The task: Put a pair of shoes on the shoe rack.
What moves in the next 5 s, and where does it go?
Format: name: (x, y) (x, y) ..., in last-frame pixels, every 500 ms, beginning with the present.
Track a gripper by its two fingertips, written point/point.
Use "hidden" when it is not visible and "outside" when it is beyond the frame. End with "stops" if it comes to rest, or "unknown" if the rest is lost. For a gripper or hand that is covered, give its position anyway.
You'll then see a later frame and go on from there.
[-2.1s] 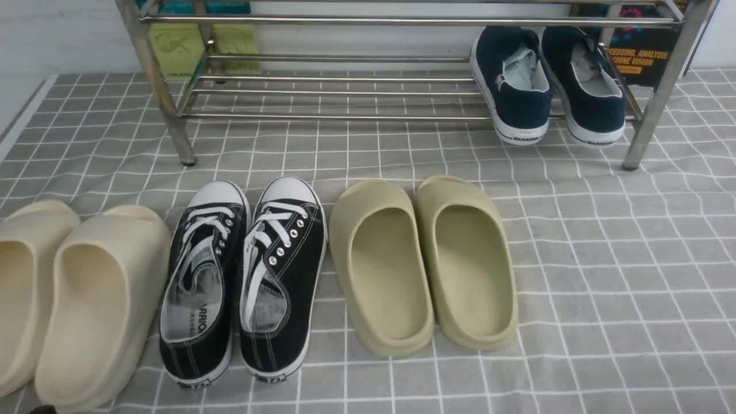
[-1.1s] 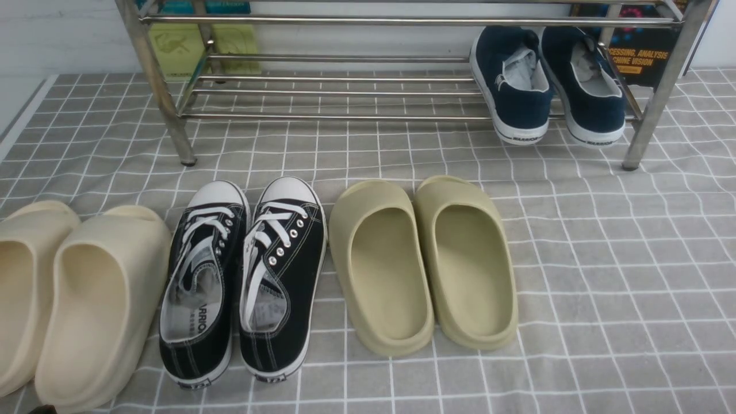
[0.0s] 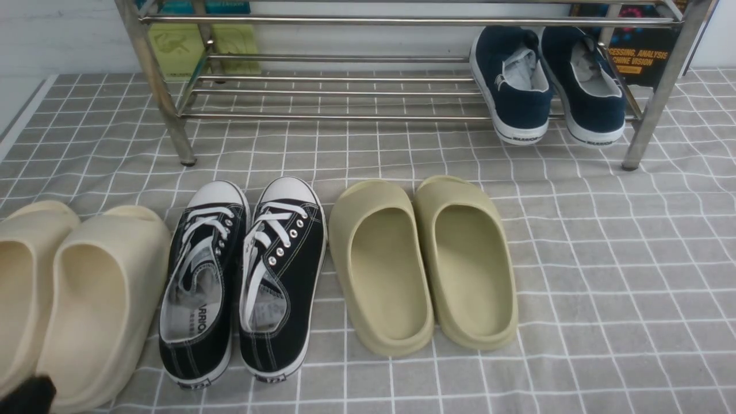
black canvas sneaker: (204, 283) (204, 283) (204, 283) (204, 283) (204, 283) (204, 283) (204, 283) (204, 283) (203, 261) (202, 153) (228, 105)
robot's left gripper: (43, 390)/(43, 390) outside outside outside outside (130, 101)/(130, 101) outside (161, 285)/(165, 283) (174, 305)/(191, 300) (167, 174)/(167, 174) (237, 86)/(237, 86)

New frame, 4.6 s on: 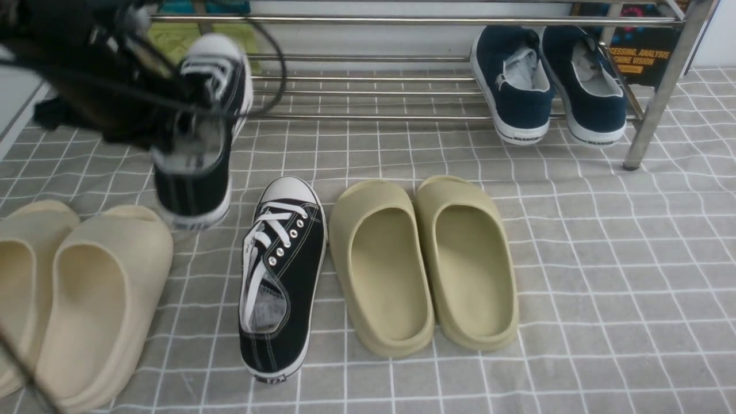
black canvas sneaker: (201, 131) (235, 98) (256, 80) stops
black canvas sneaker: (282, 278) (282, 278) (282, 278) (282, 278) (283, 249) (287, 176) (330, 107) (333, 80) stops
robot's left gripper: (184, 136)/(184, 136) (241, 77)/(242, 77) (220, 66)/(250, 57) (191, 128)/(231, 117) (264, 285)/(286, 280) (282, 173)/(286, 172) (332, 97)/(335, 97) (331, 72)/(336, 71) (302, 29)/(326, 25) outside (103, 39)/(103, 39)

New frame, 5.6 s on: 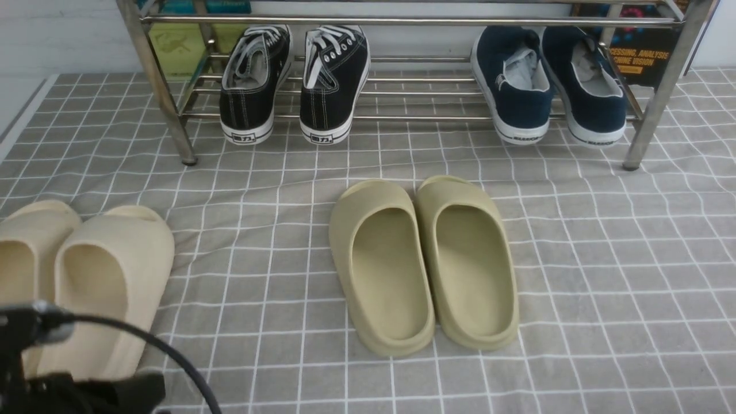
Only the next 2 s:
robot's left gripper: (160, 375)/(160, 375) (88, 377)/(88, 377) outside stops

